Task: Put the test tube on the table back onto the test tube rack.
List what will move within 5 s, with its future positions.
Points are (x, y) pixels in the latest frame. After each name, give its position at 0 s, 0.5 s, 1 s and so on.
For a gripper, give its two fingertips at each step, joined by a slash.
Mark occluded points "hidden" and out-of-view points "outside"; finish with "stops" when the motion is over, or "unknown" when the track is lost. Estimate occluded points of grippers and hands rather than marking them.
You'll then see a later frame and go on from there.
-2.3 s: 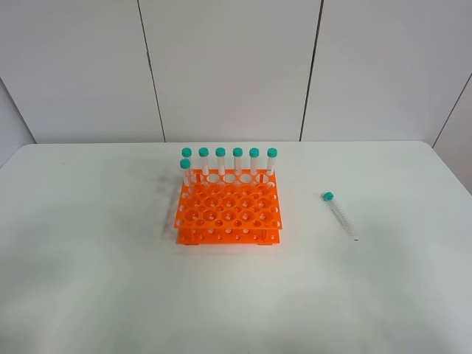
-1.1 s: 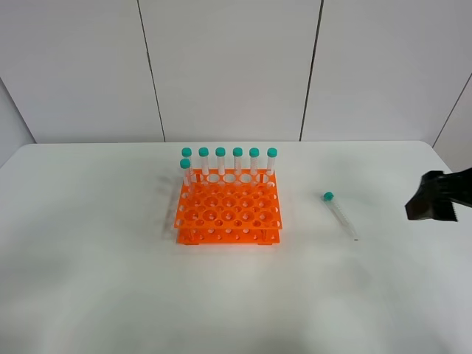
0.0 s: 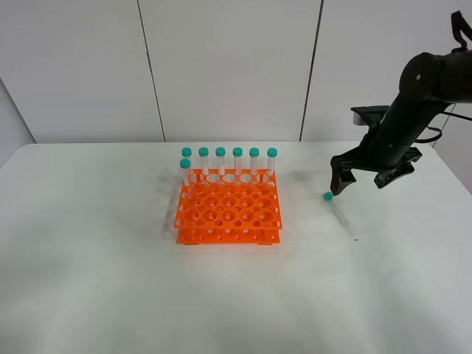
clear test tube with green cap: (339, 214) (339, 214) (339, 214) (339, 214) (339, 214) (339, 214) (339, 214) (339, 214) (340, 214) (362, 160) (396, 178)
right gripper: (335, 195)/(380, 187) (336, 202)/(381, 192) (327, 207)/(372, 201) (326, 214)/(368, 206) (325, 218)/(366, 209) (325, 220)/(366, 211) (325, 224)/(365, 214) (330, 224)/(360, 217) (341, 224)/(351, 221) (359, 170)/(369, 168) (390, 191)/(401, 187)

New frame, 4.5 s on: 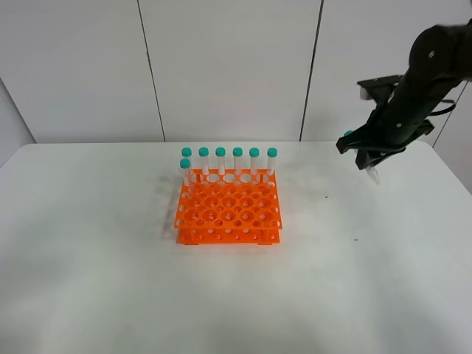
clear test tube with green cap: (363, 158) (397, 178) (327, 172) (259, 197) (247, 203) (238, 209) (232, 209) (228, 208) (227, 206) stops
left gripper: outside outside outside outside outside (144, 125)/(120, 142) (181, 140)/(156, 155) (227, 158)/(199, 171) (227, 159)/(200, 172) (226, 161)/(202, 173) (223, 163)/(206, 171)
right gripper: (360, 168)/(369, 165) (391, 192)/(402, 188) (326, 199)/(333, 189) (260, 216)/(265, 207) (248, 221)/(252, 211) (237, 226)/(241, 215) (231, 226)/(234, 215) (225, 225)/(229, 214) (223, 222)/(227, 212) (221, 220)/(225, 210) (220, 219)/(224, 209)

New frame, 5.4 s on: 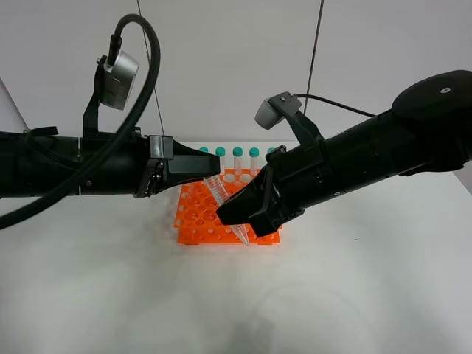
clear test tube with green cap: (225, 204) (226, 205) (226, 205) (226, 204) (224, 203) (223, 203) (223, 203) (223, 203) (223, 203) (223, 203) (223, 163)
left gripper: (219, 165)/(212, 169) (221, 165)/(213, 169) (221, 165)/(213, 169) (220, 165)/(212, 169) (218, 165)/(211, 169) (218, 164)/(211, 168) (218, 164)/(211, 168) (218, 164)/(211, 168) (218, 164)/(211, 168) (218, 164)/(211, 168) (213, 118)/(206, 125)
right gripper: (220, 219)/(223, 209) (209, 233)/(240, 188) (261, 206)/(294, 178) (330, 181)/(375, 174) (369, 187)/(428, 178) (389, 201)/(449, 198) (408, 246)/(462, 245) (449, 298)/(471, 299) (471, 302)/(471, 304) outside outside

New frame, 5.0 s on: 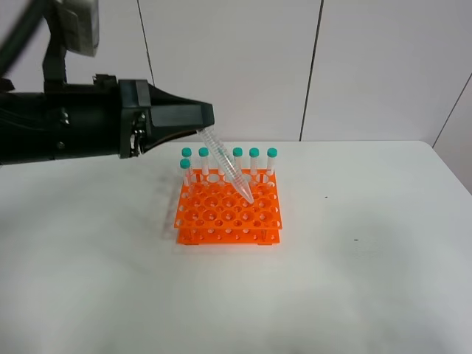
clear test tube with green cap: (223, 159) (184, 136) (144, 113) (170, 121) (208, 143) (210, 153) (206, 161) (205, 169) (205, 177) (207, 183) (207, 184)
left gripper: (212, 114)/(206, 121) (177, 103)/(174, 99) (142, 91)/(142, 77) (177, 120)/(175, 94) (224, 148)/(217, 123) (228, 148)/(218, 131) (223, 152)/(213, 138) (222, 161)/(212, 147) (223, 171)/(213, 156) (225, 178)/(214, 163) (225, 179)/(215, 164)

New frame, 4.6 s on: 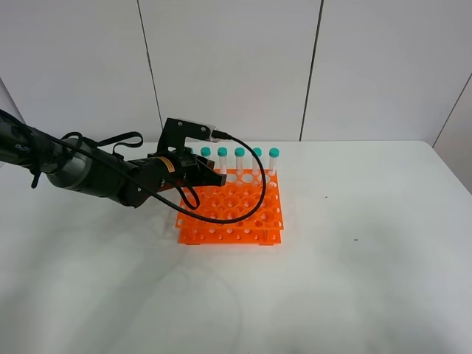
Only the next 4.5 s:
left gripper: (225, 179)/(214, 164) (226, 179)/(215, 164) (219, 144)/(211, 132) (191, 129)/(182, 108) (152, 143)/(120, 134) (106, 164)/(66, 162) (58, 191)/(12, 193) outside outside outside

